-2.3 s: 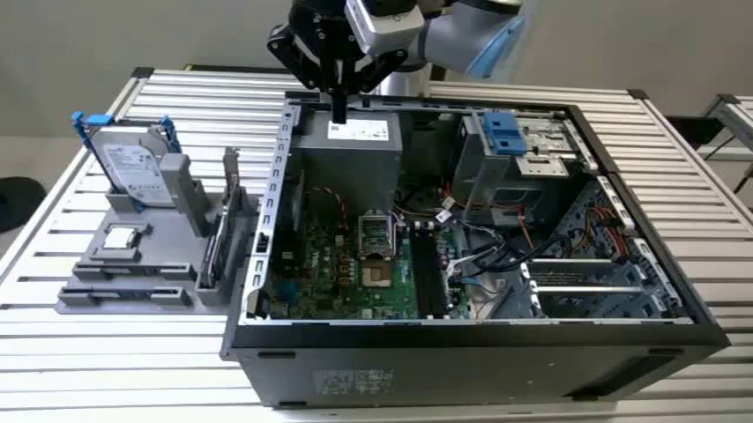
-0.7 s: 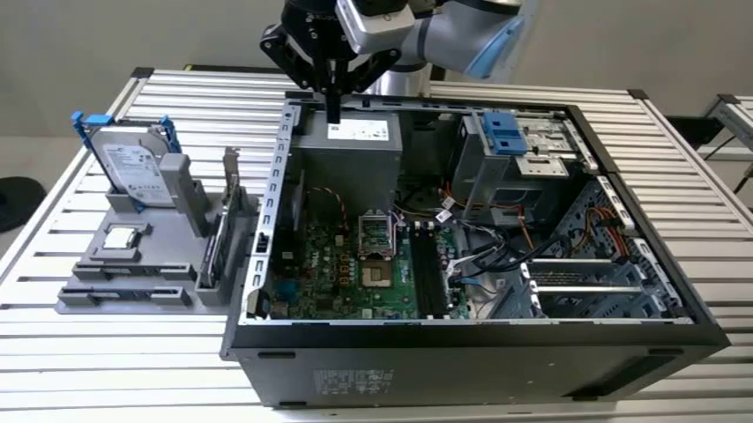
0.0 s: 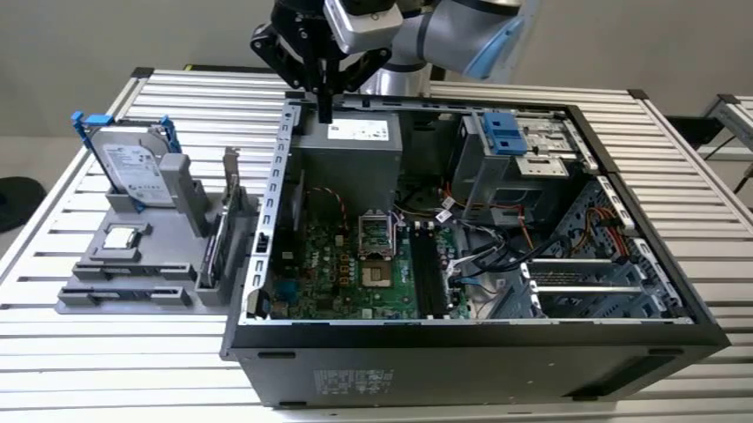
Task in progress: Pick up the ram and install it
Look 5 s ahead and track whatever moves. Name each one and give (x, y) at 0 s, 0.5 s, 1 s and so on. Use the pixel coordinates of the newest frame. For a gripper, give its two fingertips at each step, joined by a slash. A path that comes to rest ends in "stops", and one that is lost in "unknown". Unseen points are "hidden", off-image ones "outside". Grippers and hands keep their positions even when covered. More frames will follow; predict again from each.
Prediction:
gripper: (327, 117)/(327, 117) (322, 117)/(322, 117) (317, 117)/(317, 117) (311, 117)/(311, 117) (304, 117)/(304, 117) (297, 117)/(297, 117) (291, 117)/(291, 117) (286, 116)/(286, 116) (280, 116)/(280, 116) (275, 116)/(274, 116) (269, 116)/(269, 116)

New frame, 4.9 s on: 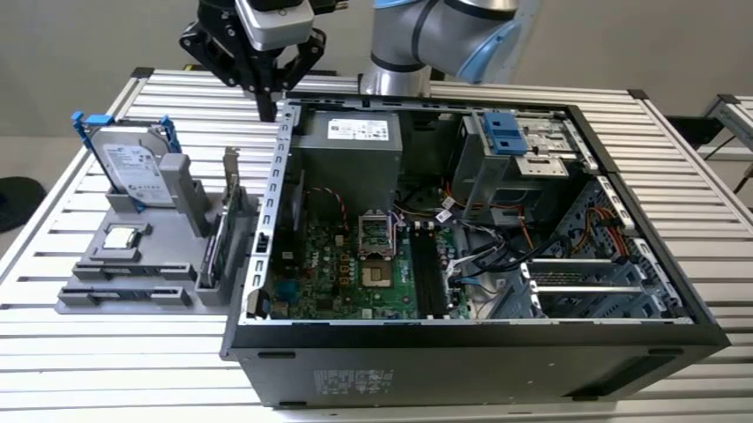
gripper: (270, 116)/(270, 116) (262, 116)/(262, 116) (255, 116)/(255, 116) (249, 116)/(249, 116) (241, 115)/(241, 115) (232, 115)/(232, 115) (223, 115)/(223, 115) (213, 115)/(213, 115) (203, 114)/(203, 114) (193, 114)/(193, 114) (183, 114)/(183, 114)

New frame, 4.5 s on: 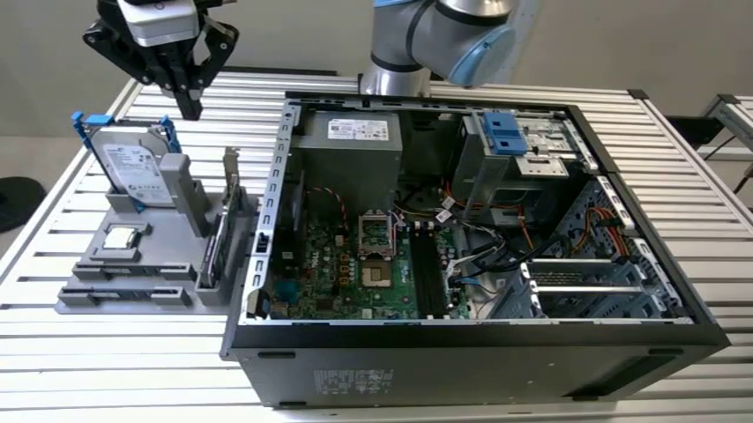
gripper: (193, 114)/(193, 114) (183, 114)/(183, 114) (172, 114)/(172, 114) (162, 113)/(162, 113) (151, 113)/(151, 113) (141, 113)/(141, 113) (131, 113)/(131, 113) (121, 112)/(121, 112) (112, 112)/(112, 112) (103, 112)/(103, 112) (99, 112)/(99, 112)

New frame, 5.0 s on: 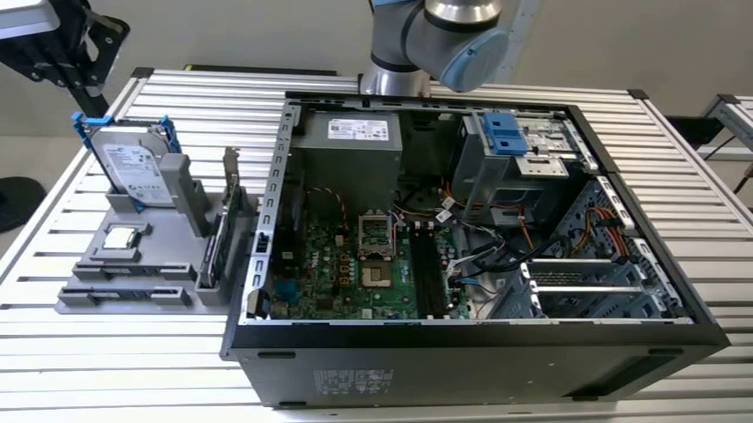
gripper: (99, 112)/(99, 112) (98, 112)/(98, 112) (96, 115)/(96, 115) (92, 121)/(92, 121) (88, 126)/(88, 126) (85, 131)/(85, 131) (81, 136)/(81, 136) (77, 142)/(77, 142) (73, 148)/(73, 148) (69, 153)/(69, 153) (65, 159)/(65, 159)

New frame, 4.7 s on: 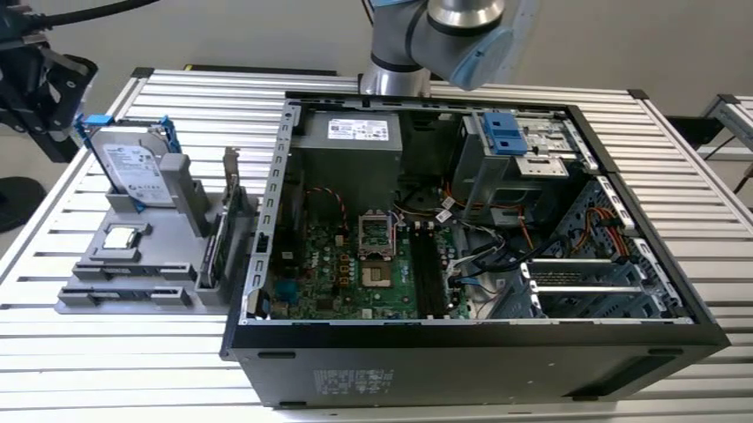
gripper: (67, 155)/(67, 155) (63, 161)/(63, 161) (59, 167)/(59, 167) (55, 173)/(55, 173) stops

